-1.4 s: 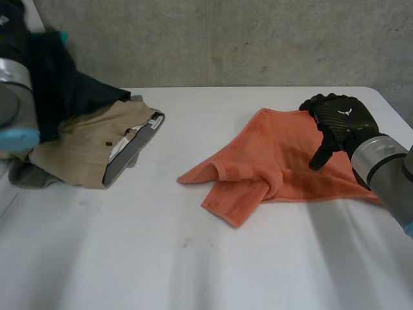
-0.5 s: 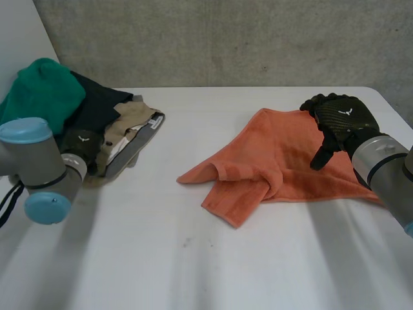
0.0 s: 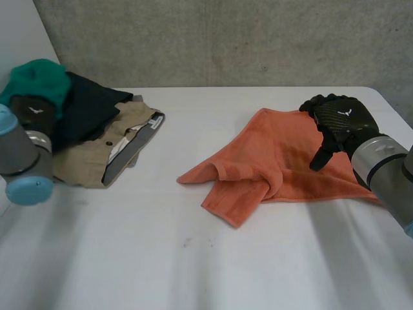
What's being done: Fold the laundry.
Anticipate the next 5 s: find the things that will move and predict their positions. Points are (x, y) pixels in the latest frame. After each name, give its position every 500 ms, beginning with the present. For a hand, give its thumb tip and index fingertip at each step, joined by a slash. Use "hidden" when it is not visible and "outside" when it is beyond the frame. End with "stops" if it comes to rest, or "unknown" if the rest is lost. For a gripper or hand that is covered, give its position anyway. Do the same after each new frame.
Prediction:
orange towel: (289, 163) (290, 162) (292, 161) (287, 160) (260, 157) (232, 154) (214, 145) (229, 113) (250, 116) (265, 150) (260, 153)
green towel: (32, 100) (35, 102) (38, 103) stops
left robot hand: (54, 132)/(55, 108) (114, 152)/(121, 127) (173, 173)/(187, 145) (213, 182)/(232, 155) (176, 151)/(191, 128) (139, 120)/(150, 101) (112, 96)/(119, 79) (123, 99)/(129, 80) (124, 112)/(131, 92) (114, 131)/(123, 111) (110, 133)/(119, 114)
right robot hand: (314, 168)/(301, 108) (333, 184)/(317, 127) (351, 199)/(332, 145) (367, 208)/(345, 158) (370, 187)/(352, 147) (372, 165)/(359, 136) (372, 145)/(362, 124) (359, 127)/(346, 106) (355, 149)/(344, 121) (360, 199)/(355, 165) (365, 202)/(358, 175)

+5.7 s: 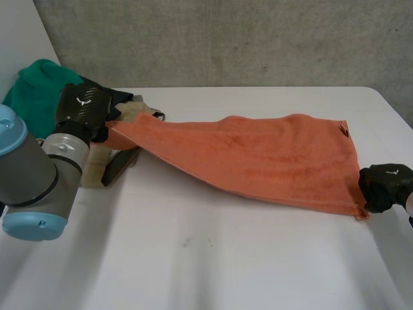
orange towel: (253, 158) (244, 157) (235, 156) (239, 173) (251, 192) (254, 174) (253, 172) (254, 172) (259, 173) (265, 174) (295, 178)
left robot hand: (105, 136)/(113, 119) (104, 127)/(112, 110) (103, 118)/(110, 102) (100, 166)/(113, 145) (103, 218)/(122, 191) (138, 145)/(146, 123) (151, 142)/(162, 106) (141, 163)/(157, 112) (135, 158)/(148, 100) (131, 161)/(145, 102) (130, 162)/(143, 103)
right robot hand: (370, 208)/(363, 191) (364, 212)/(354, 192) (357, 217)/(346, 194) (379, 227)/(371, 201) (410, 224)/(403, 197) (391, 161)/(373, 136) (375, 161)/(361, 119) (384, 207)/(368, 169) outside (403, 182)/(395, 153) (410, 158)/(404, 132)

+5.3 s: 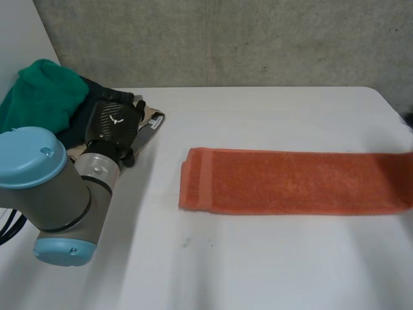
orange towel: (311, 181) (267, 180) (254, 181) (232, 176) (227, 179) (217, 181) (213, 184) (213, 179) (223, 170) (313, 148) (393, 128)
left robot hand: (130, 163)/(142, 103) (135, 159)/(150, 97) (171, 168)/(190, 107) (161, 166)/(180, 102) (210, 168)/(226, 106) (201, 196)/(216, 144) (188, 183)/(207, 128) (185, 174)/(207, 116) (184, 173)/(206, 115) (186, 173)/(208, 116) (183, 168)/(204, 112)
right robot hand: (412, 145)/(408, 121) (255, 179)/(222, 141) (301, 203)/(281, 173) (249, 180)/(227, 153) (267, 175)/(256, 129) (257, 192)/(245, 144) (254, 196)/(245, 145) (241, 190)/(240, 148) (234, 181)/(240, 153) (326, 153)/(332, 130) (402, 128)/(407, 105)

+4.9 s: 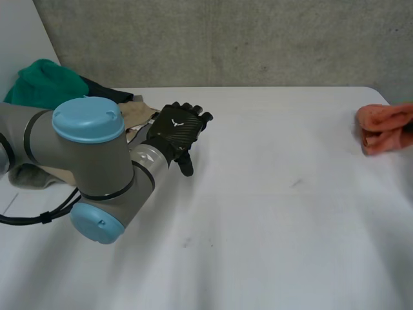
green towel: (40, 105) (40, 105) (40, 105) (43, 102) (201, 165) (216, 184) (231, 204) (231, 204) (231, 204) (220, 192) (208, 181)
left robot hand: (188, 173)/(210, 118) (139, 128)/(156, 69) (90, 83)/(101, 21) (52, 94)/(57, 67) (216, 152)/(232, 115) (186, 191)/(205, 150) (156, 230)/(178, 185) (156, 238)/(179, 195) (159, 229)/(184, 180) (145, 194)/(165, 153) (131, 160)/(146, 127)
right robot hand: (407, 129)/(412, 108) (366, 119)/(364, 76) (325, 110)/(315, 44) (306, 198)/(278, 140) (345, 172)/(329, 112) (322, 207)/(297, 150) (299, 241)/(265, 189) (299, 242)/(267, 191) (298, 244)/(267, 194) (290, 224)/(260, 174) (281, 205)/(253, 153)

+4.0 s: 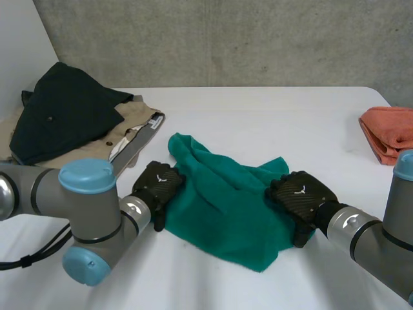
green towel: (231, 204) (220, 192) (208, 181) (197, 169) (203, 174) (209, 180) (208, 183) stops
left robot hand: (159, 229)/(184, 180) (145, 194)/(165, 153) (131, 160)/(146, 127) (117, 126)/(128, 100) (111, 132)/(121, 105) (105, 138)/(114, 109) (108, 140)/(116, 113) (113, 144)/(120, 118) stops
right robot hand: (298, 244)/(267, 194) (290, 224)/(260, 174) (281, 205)/(253, 153) (272, 185)/(247, 133) (267, 171)/(242, 127) (262, 158)/(237, 121) (294, 202)/(267, 158) (307, 227)/(286, 189) (304, 216)/(287, 180) (308, 199)/(292, 160) (311, 182)/(296, 140)

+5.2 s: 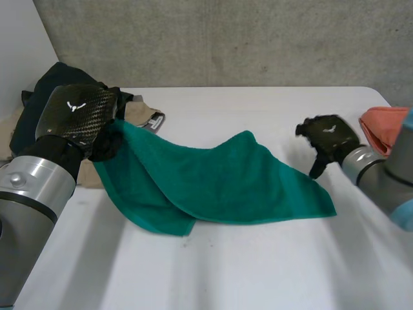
green towel: (206, 183) (226, 186) (246, 189) (226, 163) (195, 129) (188, 124) (188, 126) (232, 173) (243, 64) (240, 127) (239, 146)
left robot hand: (114, 145)/(121, 121) (120, 149)/(127, 125) (126, 153)/(132, 130) (133, 131)/(141, 104) (139, 103)/(149, 71) (92, 54)/(100, 36) (32, 0)/(35, 0) (136, 128)/(144, 108) (119, 39)/(123, 18) (134, 130)/(144, 102) (133, 139)/(142, 117)
right robot hand: (313, 176)/(298, 132) (341, 168)/(329, 139) (370, 160)/(359, 146) (353, 159)/(340, 132) (324, 159)/(308, 113) (322, 121)/(310, 87) (327, 74)/(320, 59) (370, 138)/(360, 127) (381, 28)/(375, 21) (343, 146)/(336, 132) (331, 190)/(320, 163)

